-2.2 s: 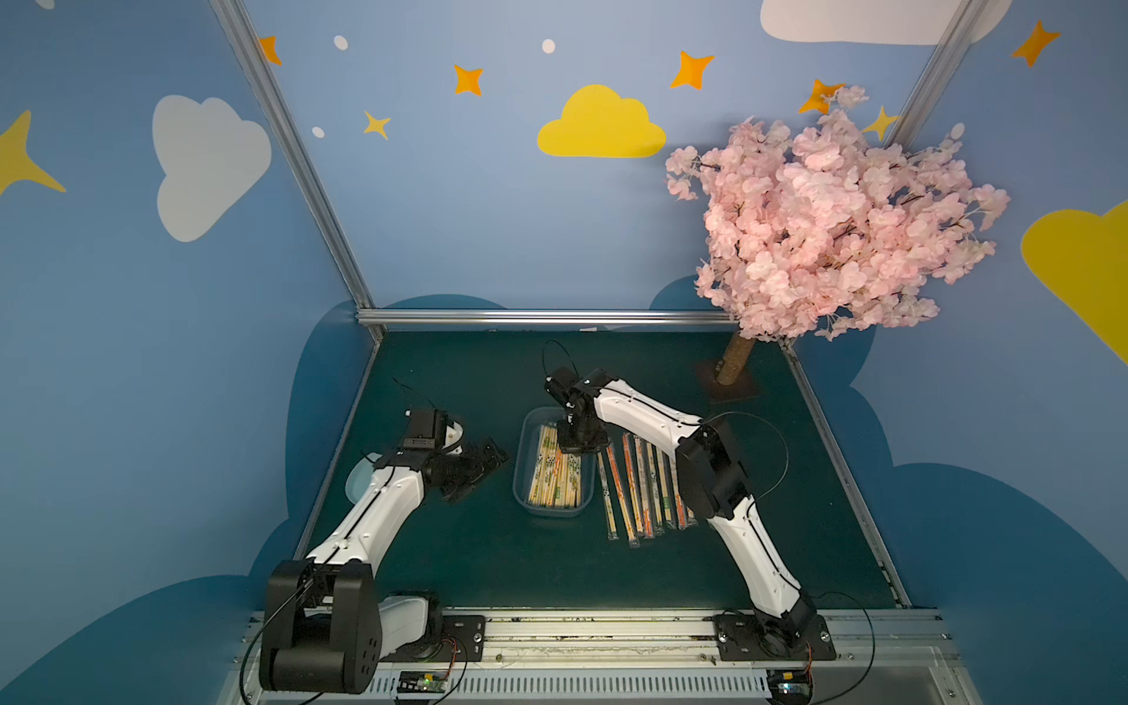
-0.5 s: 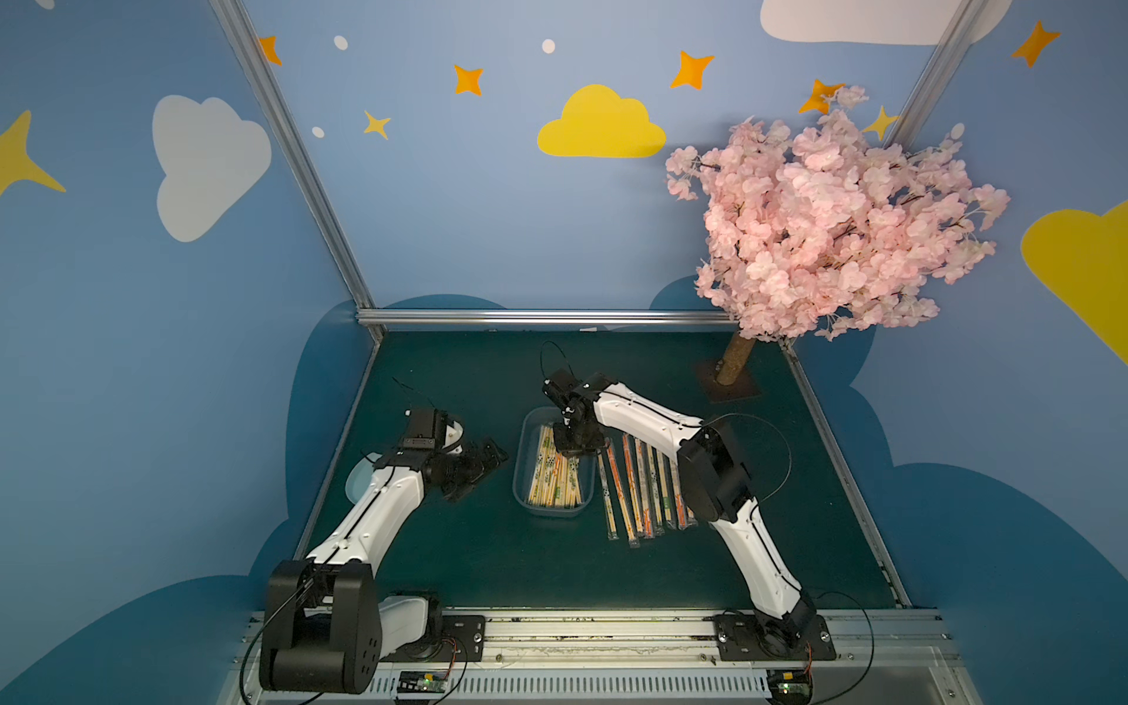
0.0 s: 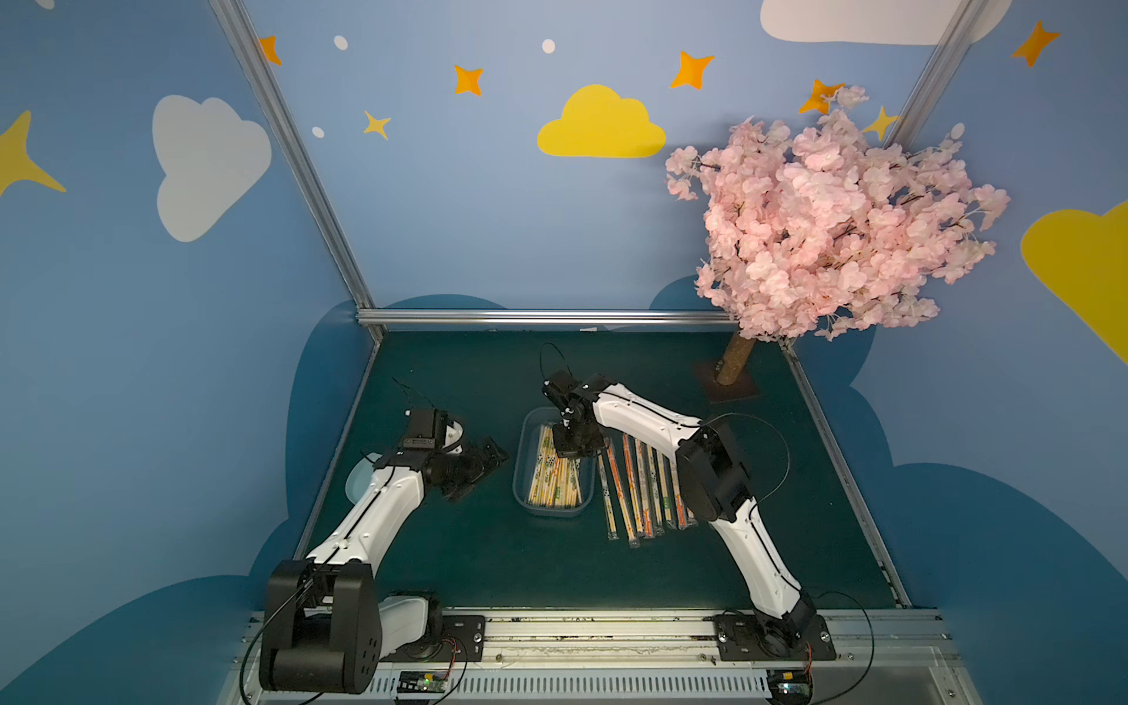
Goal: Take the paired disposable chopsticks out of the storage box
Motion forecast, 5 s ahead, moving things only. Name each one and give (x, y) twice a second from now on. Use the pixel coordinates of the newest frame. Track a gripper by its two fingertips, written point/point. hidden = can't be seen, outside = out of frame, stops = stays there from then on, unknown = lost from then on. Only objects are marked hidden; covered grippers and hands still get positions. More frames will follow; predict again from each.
wrapped pale chopstick pair: (573, 465) (576, 453) (643, 442) (708, 456) (710, 471) stops
robot's right gripper: (568, 458)/(569, 458) (568, 444)/(569, 444) (628, 426)/(629, 426) (705, 449)/(705, 449) (707, 463)/(715, 462) (667, 439)/(678, 439) (575, 441)/(585, 441) (548, 463)/(558, 464) (545, 469)/(555, 470) (549, 467)/(551, 467) (553, 454)/(553, 454)

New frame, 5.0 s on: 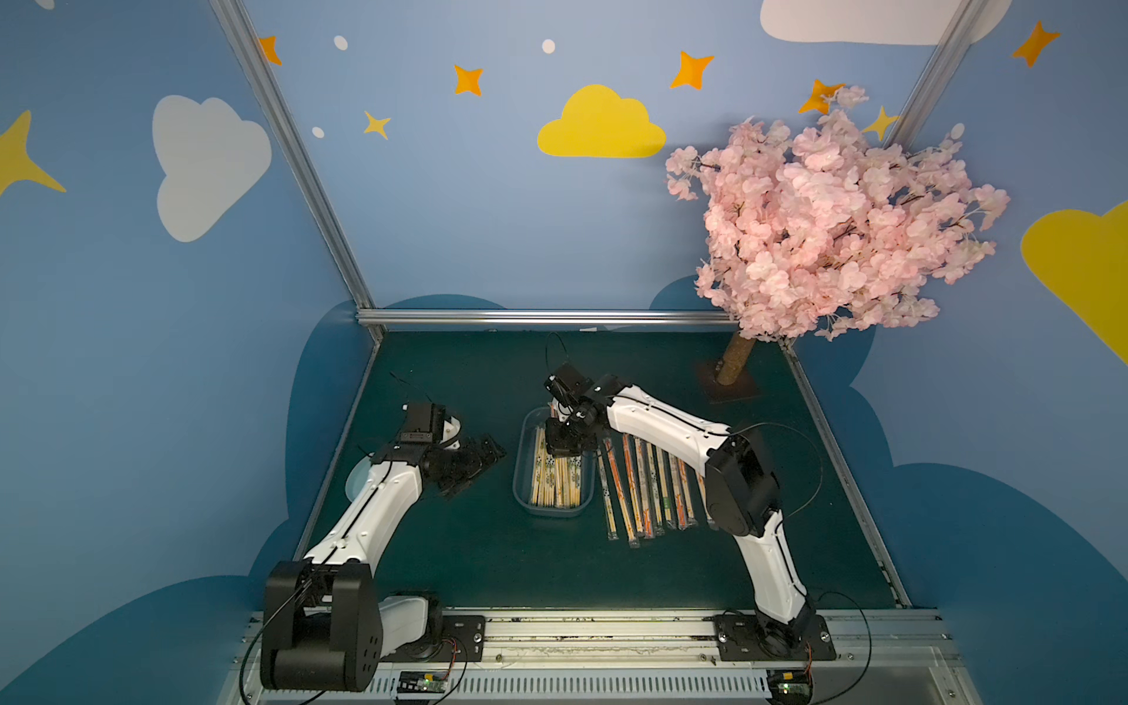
red-printed wrapped chopstick pair: (553, 448) (564, 437) (546, 441) (610, 427) (690, 453) (725, 469) stops
robot's right gripper: (553, 454)/(553, 454) (562, 438)/(562, 438) (546, 439)/(546, 439) (609, 426)/(610, 426) (712, 451)/(712, 451) (726, 469)/(727, 469) (711, 459)/(721, 460) (616, 433)/(625, 434) (558, 456)/(568, 455) (565, 463)/(573, 462) (564, 465)/(573, 464)

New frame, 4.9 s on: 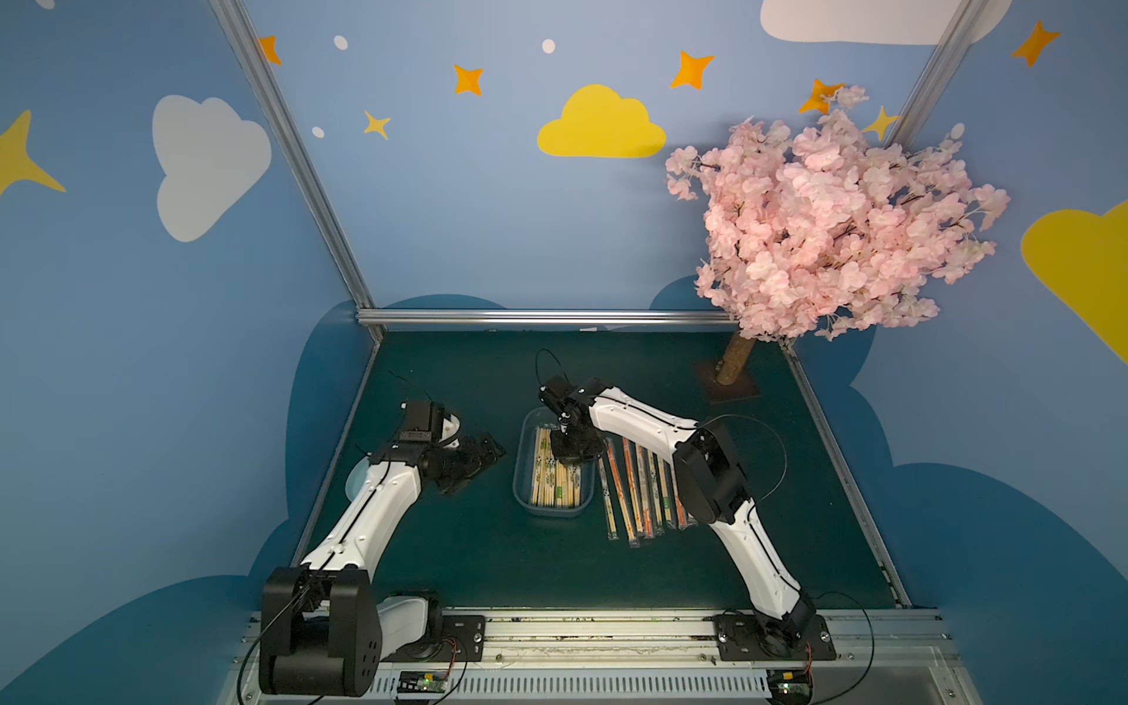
translucent blue storage box: (555, 462) (555, 462) (555, 462) (555, 462) (555, 462) (555, 462) (537, 460) (525, 458) (519, 458) (510, 457) (504, 456)
white-wrapped chopstick pair: (564, 465) (563, 463) (562, 460) (567, 447) (592, 450) (607, 466) (586, 474) (578, 482) (583, 488) stops
wrapped bamboo chopstick pair: (561, 467) (561, 467) (561, 467) (561, 467) (561, 467) (561, 467) (544, 464) (532, 462) (528, 462) (521, 462) (516, 462)
green-printed wrapped chopstick pair: (567, 467) (567, 467) (567, 467) (567, 467) (567, 467) (567, 467) (550, 465) (538, 464) (533, 464) (525, 464) (520, 464)
wrapped bamboo chopstick pair: (552, 465) (552, 465) (552, 465) (552, 465) (552, 465) (552, 465) (540, 463) (532, 462) (529, 462) stops
robot's left gripper: (470, 474)/(503, 451) (471, 474)/(503, 451) (471, 474)/(503, 451) (471, 474)/(504, 451) (472, 474)/(504, 451) (472, 474)/(504, 451) (472, 474)/(504, 451) (472, 473)/(504, 450) (474, 472)/(506, 450) (476, 461)/(510, 440) (488, 453)/(519, 438)
robot's right gripper: (563, 464)/(572, 463) (567, 464)/(570, 464) (562, 454)/(564, 453) (562, 438)/(563, 439) (583, 434)/(585, 434) (611, 459)/(613, 459) (581, 475)/(583, 474) (571, 473)/(573, 473) (578, 480)/(590, 480) (557, 469)/(568, 469) (564, 484)/(576, 485)

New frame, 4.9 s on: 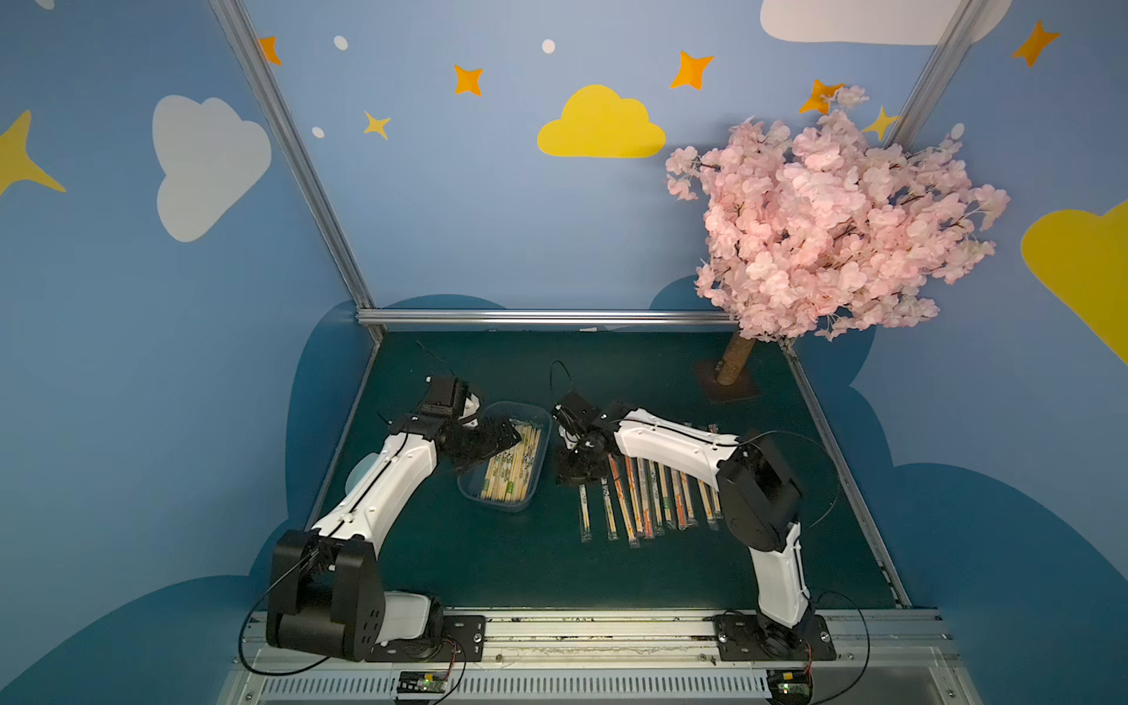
wrapped bamboo chopstick pair: (516, 462) (516, 462) (520, 464) (521, 464) (522, 464) (522, 464) (522, 464) (522, 464) (521, 459) (527, 448) (556, 470)
robot's left gripper: (483, 454)/(518, 436) (513, 457)/(543, 446) (544, 468)/(573, 457) (530, 445)/(560, 436) (505, 446)/(521, 443) (520, 448)/(532, 447) (525, 453)/(531, 452) (523, 453)/(526, 453) (522, 447)/(524, 447) (535, 428)/(536, 428) (571, 457)/(572, 457)
robot's right gripper: (556, 481)/(567, 481) (567, 471)/(579, 473) (588, 476)/(599, 477) (588, 477)/(600, 479) (584, 475)/(595, 477) (581, 473)/(591, 476) (580, 474)/(591, 476) (579, 474)/(590, 477) (579, 474)/(590, 477) (580, 474)/(591, 477) (598, 478)/(609, 481)

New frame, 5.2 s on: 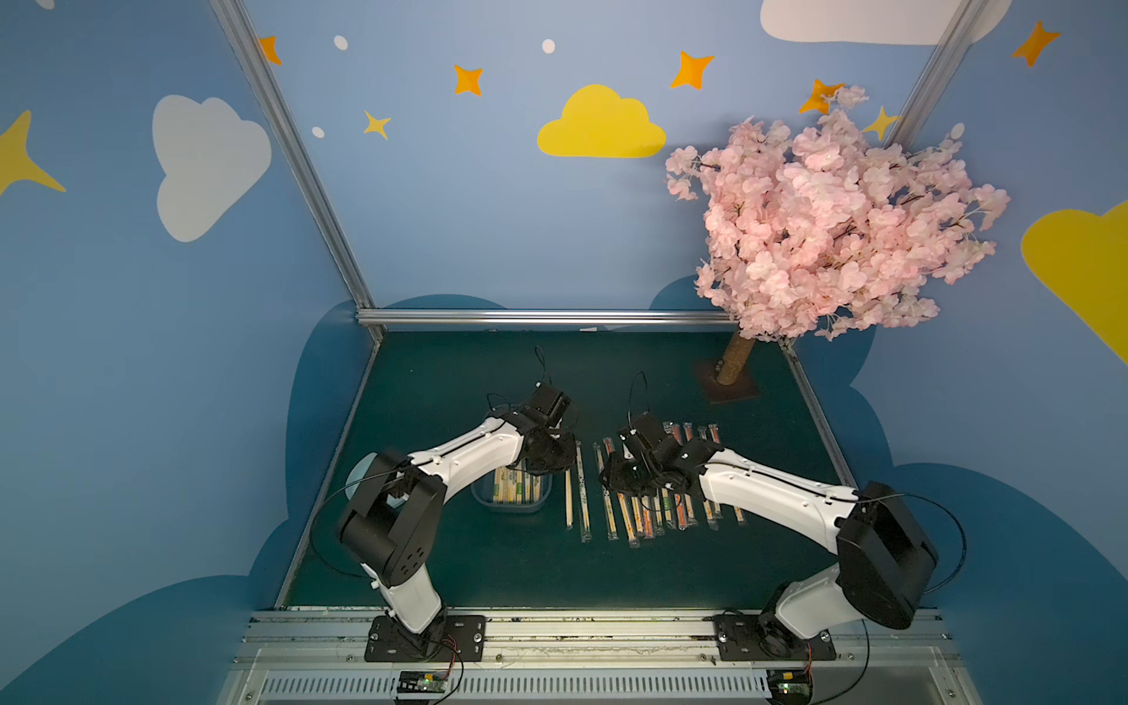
green-printed wrapped chopstick pair: (525, 464) (525, 464) (525, 464) (525, 464) (525, 464) (525, 464) (524, 464) (524, 458) (548, 469) (573, 479) (598, 490)
robot's left gripper: (569, 461)/(570, 461) (566, 464)/(575, 462) (536, 430)/(551, 426) (522, 444)/(531, 442) (519, 451)/(526, 450) (518, 453)/(525, 452) (518, 455)/(524, 455) (519, 448)/(521, 448) (532, 429)/(533, 429) (578, 454)/(579, 454) (597, 469)/(598, 468)
robot's right gripper: (598, 478)/(609, 481) (593, 480)/(606, 483) (577, 481)/(608, 486) (567, 481)/(600, 484) (558, 481)/(591, 482) (558, 483)/(591, 484) (559, 484)/(592, 485) (559, 484)/(592, 485) (560, 481)/(594, 482) (613, 481)/(648, 491) (620, 480)/(655, 491)

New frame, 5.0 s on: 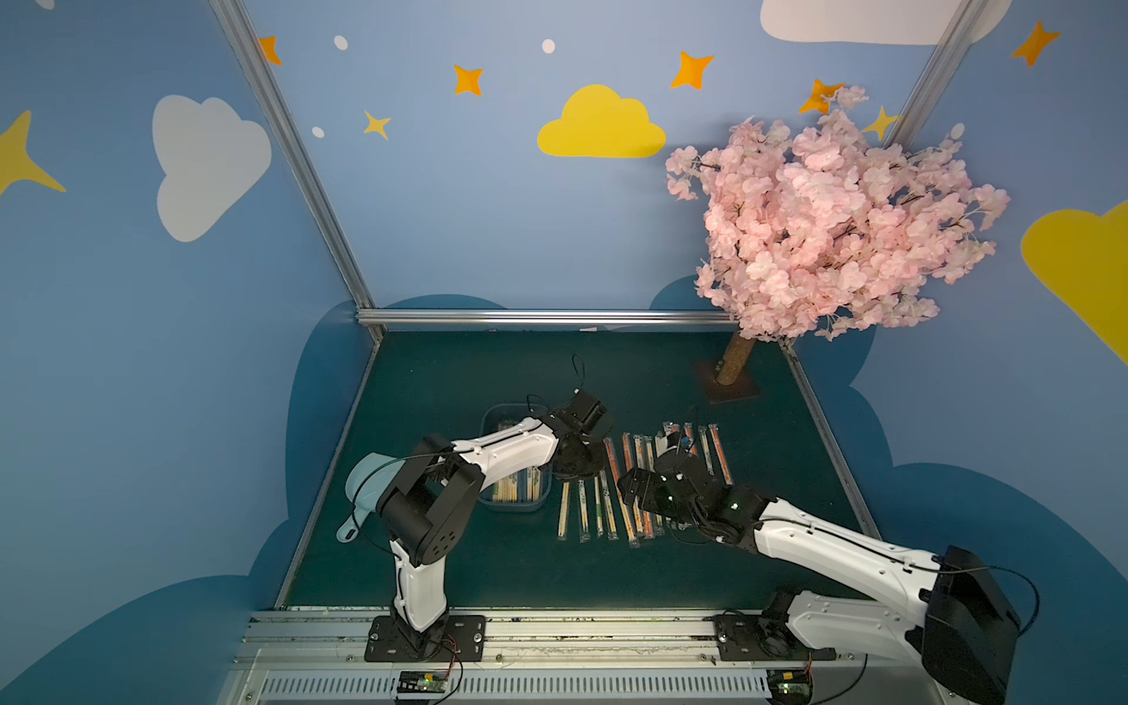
wrapped bamboo chopstick pair: (530, 462) (530, 462) (530, 462) (530, 462) (530, 462) (530, 460) (527, 460) (525, 460) (524, 453) (542, 470) (559, 486)
robot's left gripper: (597, 469)/(598, 468) (583, 463)/(600, 459) (518, 424)/(537, 418) (518, 442)/(529, 440) (524, 449)/(532, 447) (522, 448)/(530, 448) (525, 450)/(528, 450) (524, 449)/(526, 449) (524, 434)/(524, 434) (545, 438)/(546, 438) (562, 464)/(563, 464)
robot's right gripper: (620, 480)/(655, 491) (611, 480)/(647, 491) (580, 467)/(616, 476) (560, 472)/(595, 479) (558, 475)/(594, 482) (558, 475)/(593, 482) (558, 475)/(593, 482) (558, 475)/(593, 482) (558, 476)/(593, 482) (573, 482)/(609, 490) (584, 486)/(620, 495)

